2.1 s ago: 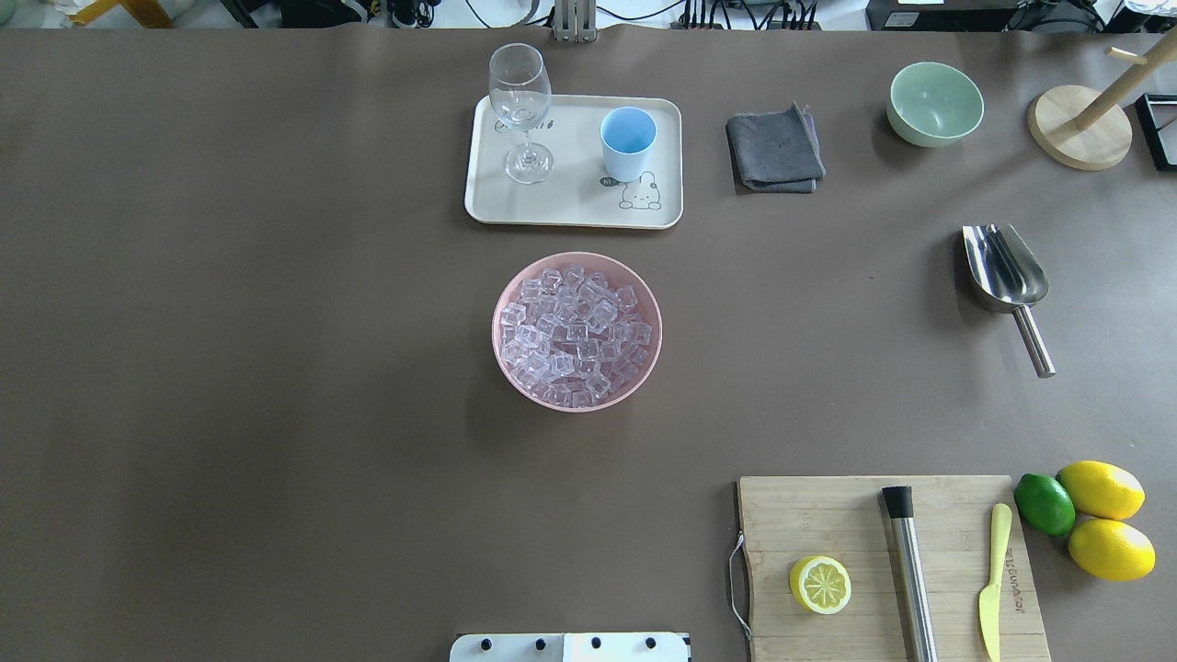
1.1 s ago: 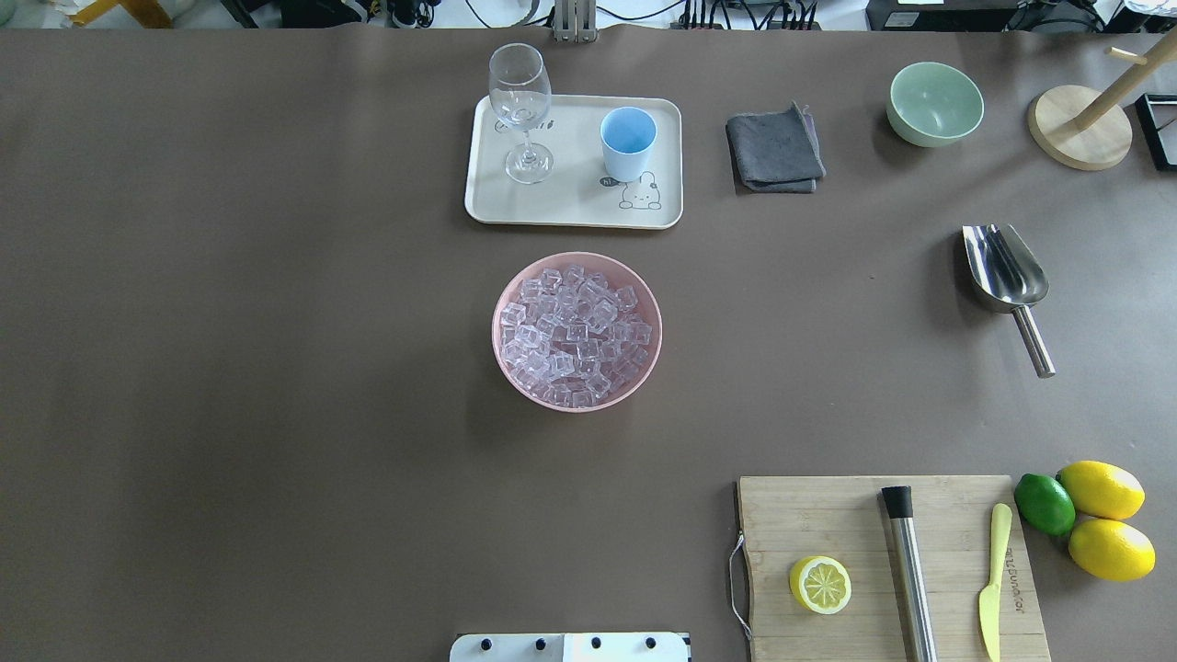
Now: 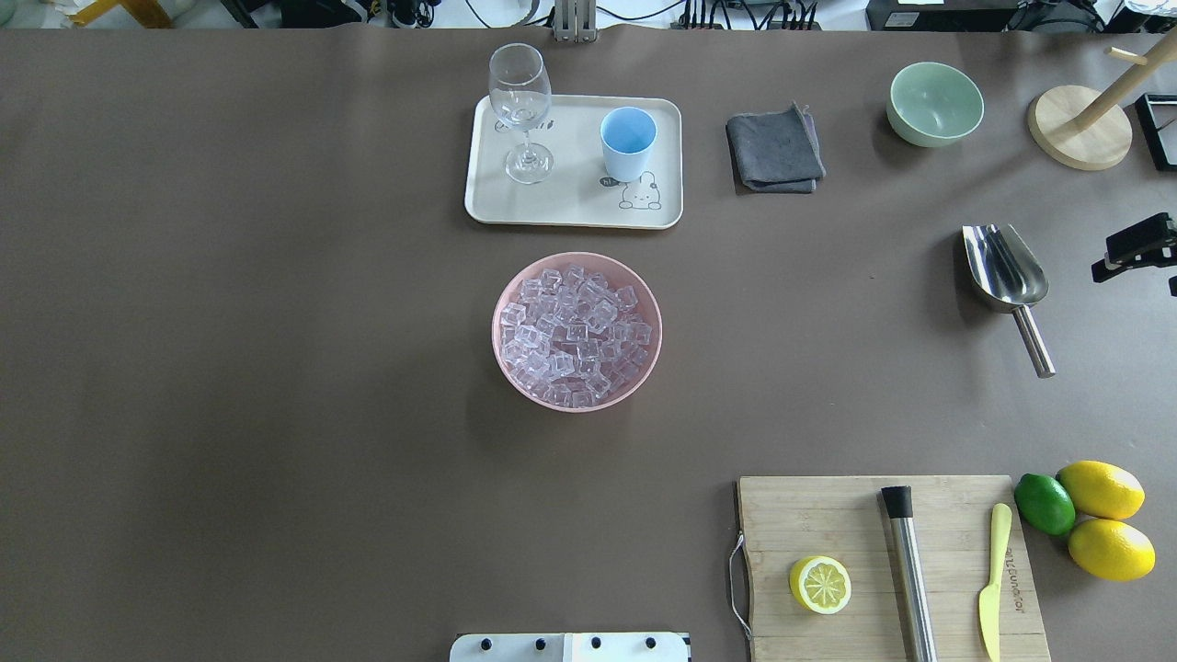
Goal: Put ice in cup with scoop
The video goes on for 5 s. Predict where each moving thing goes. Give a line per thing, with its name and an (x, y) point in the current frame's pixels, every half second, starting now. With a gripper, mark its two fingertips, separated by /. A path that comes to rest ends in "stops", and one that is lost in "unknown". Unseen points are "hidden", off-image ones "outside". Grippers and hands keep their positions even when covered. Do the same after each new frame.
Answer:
metal scoop: (1010, 285) (1010, 285) (1010, 285) (1008, 282) (1007, 279) (1005, 251) (990, 214) (920, 227) (851, 239) (801, 254) (764, 272)
robot's left gripper: outside outside/(15, 236) (153, 277)/(188, 316) (307, 344)/(327, 399) (370, 353)/(387, 412) (401, 358)/(419, 420) (419, 354)/(436, 419) (442, 362)/(458, 428) (465, 360)/(482, 425) (482, 342)/(500, 404) (470, 304)/(485, 366)
robot's right gripper: (1093, 280)/(1167, 290) (1046, 326)/(1110, 319) (1014, 349)/(1074, 337) (1004, 353)/(1058, 343) (1013, 354)/(1027, 352) (1027, 330)/(1043, 328) (986, 259)/(1002, 255) (959, 241)/(972, 230) (915, 263)/(924, 247) (915, 314)/(918, 295) (923, 311)/(921, 291)

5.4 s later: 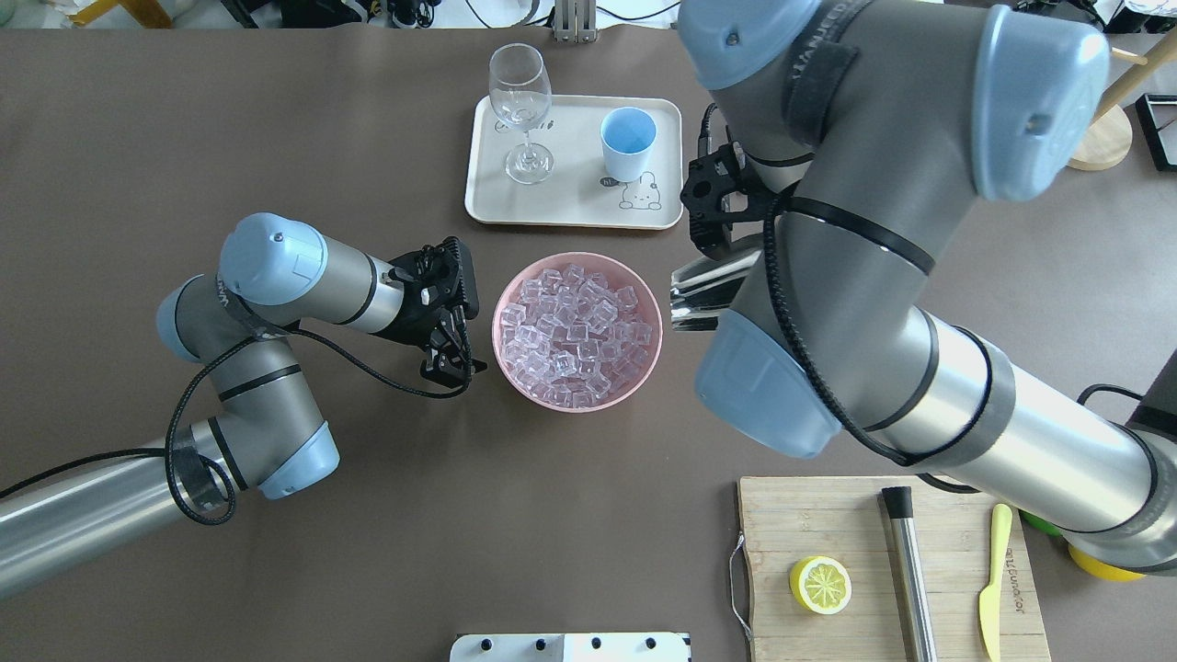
metal scoop: (736, 285) (715, 285) (704, 288) (674, 287) (662, 288) (655, 290) (653, 306) (658, 319) (663, 320) (661, 311) (659, 306)
robot's left gripper: (471, 299)/(479, 360) (480, 305)/(485, 366) (486, 305)/(491, 367) (492, 300)/(497, 363) (496, 313)/(501, 376) (498, 311)/(503, 374) (498, 314)/(502, 378) (495, 319)/(499, 382) (495, 323)/(498, 386) stops
robot's right gripper: (866, 279)/(863, 259) (806, 271)/(803, 253) (789, 276)/(787, 259) (766, 278)/(765, 262) (754, 279)/(752, 263) (730, 287)/(729, 271) (724, 305)/(724, 289) (750, 321)/(751, 305) (750, 323)/(752, 306) stops

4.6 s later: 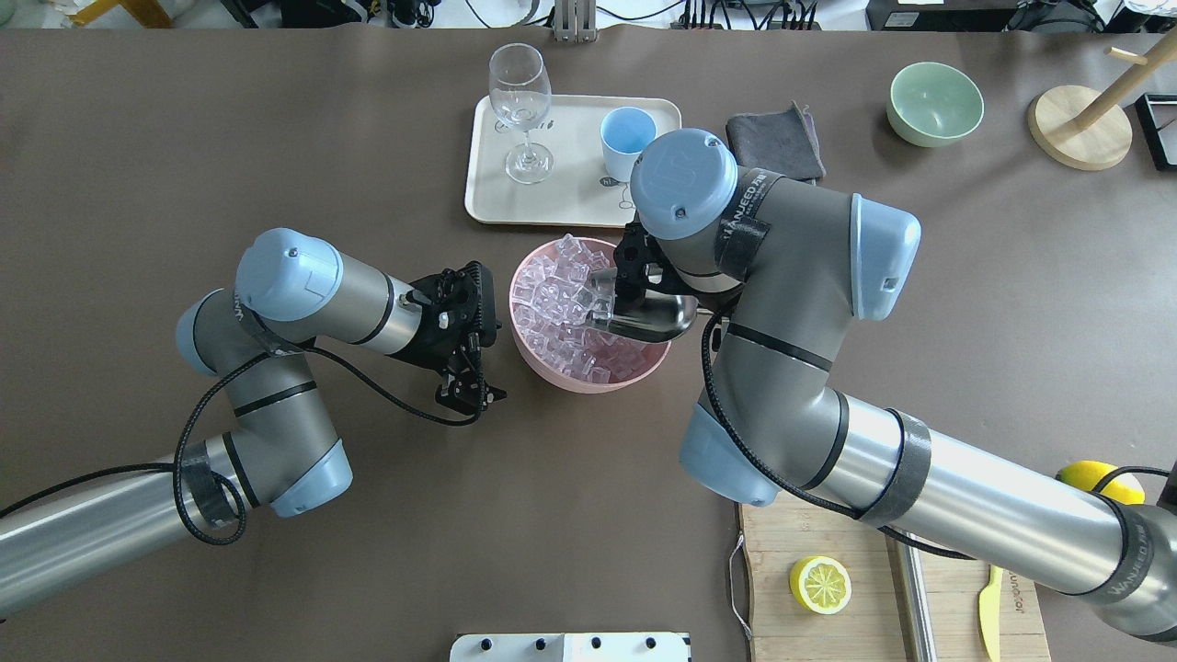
metal scoop: (660, 309) (658, 305) (655, 300) (653, 303) (644, 295) (660, 274) (689, 246) (710, 221) (732, 142) (726, 131) (714, 135)
pink bowl of ice: (590, 314) (582, 318) (571, 323) stops
few clear ice cubes: (594, 298) (593, 296) (591, 293) (590, 294) (621, 300) (666, 291) (700, 268) (717, 245) hidden hidden hidden
robot's left gripper: (496, 327)/(498, 391) (496, 329)/(497, 392) (496, 330)/(497, 394) (495, 332)/(496, 395) (492, 328)/(493, 392) (463, 319)/(465, 383) (440, 303)/(443, 368) (352, 229)/(365, 291) (228, 161)/(257, 219) (52, 158)/(99, 192) outside
robot's right gripper: (733, 322)/(735, 306) (745, 327)/(747, 311) (739, 325)/(742, 308) (737, 331)/(739, 314) (717, 322)/(721, 304) (729, 320)/(733, 302) (779, 284)/(787, 267) (772, 245)/(785, 236) (763, 204)/(779, 199) (744, 188)/(761, 182) (746, 186)/(762, 179)

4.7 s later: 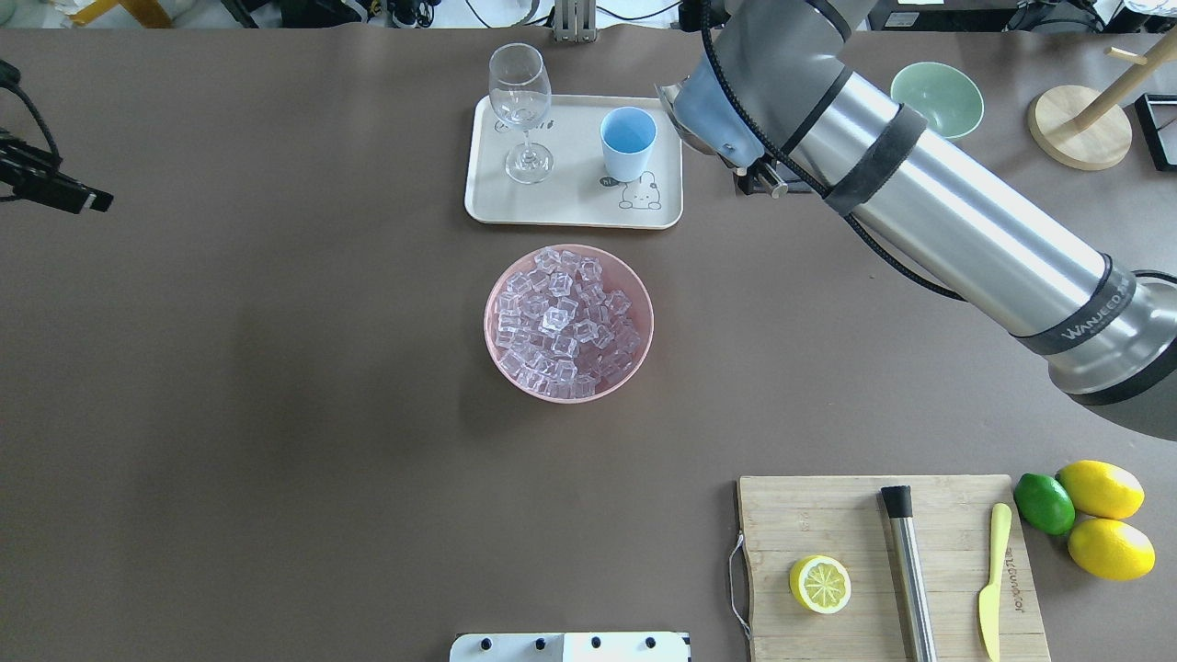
metal scoop: (721, 132) (707, 138) (701, 140) (726, 147) (754, 155) (782, 164) (935, 214) (998, 263) (1034, 297) (1062, 324) (1065, 322)
robot's left gripper: outside/(22, 175) outside outside outside outside stops
robot's right gripper: (746, 186)/(762, 179) (753, 187)/(768, 180) (751, 179)/(766, 171) (749, 179)/(763, 170) (754, 182)/(768, 173) (847, 228)/(862, 219) (979, 297)/(997, 290) (1008, 346)/(1026, 344) (1035, 375)/(1051, 375) (1065, 399)/(1082, 398) (1060, 397)/(1075, 396)

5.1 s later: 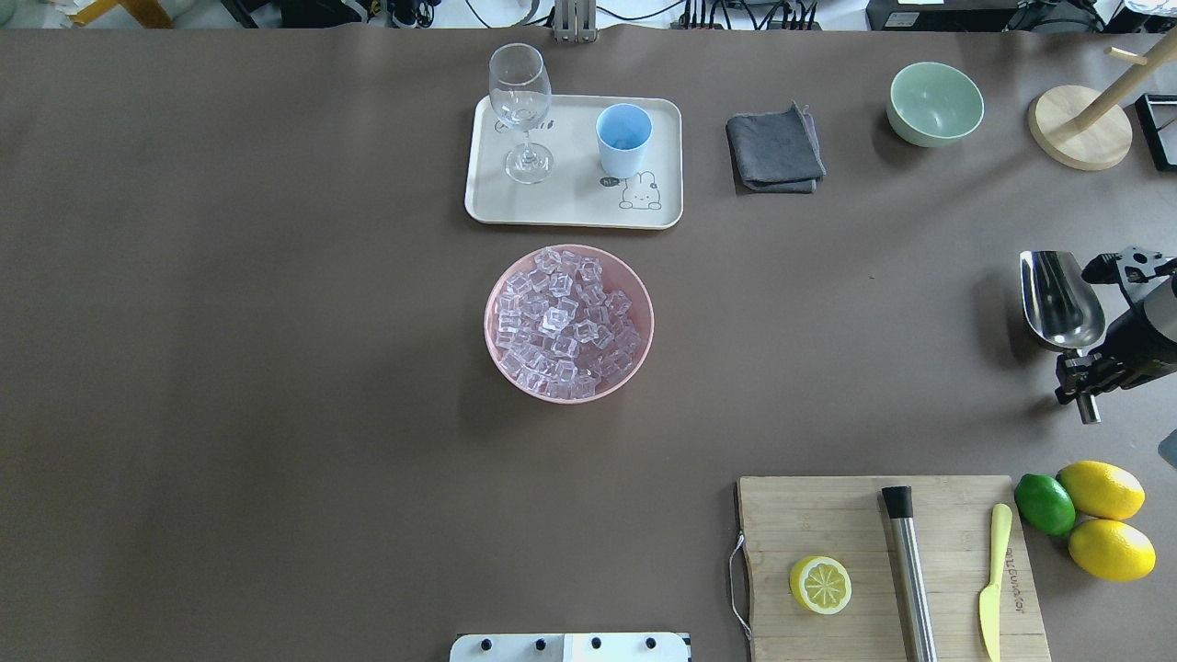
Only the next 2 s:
robot's right gripper: (1048, 394)/(1072, 393) (1024, 383)/(1085, 383) (1057, 342)/(1128, 348) outside outside

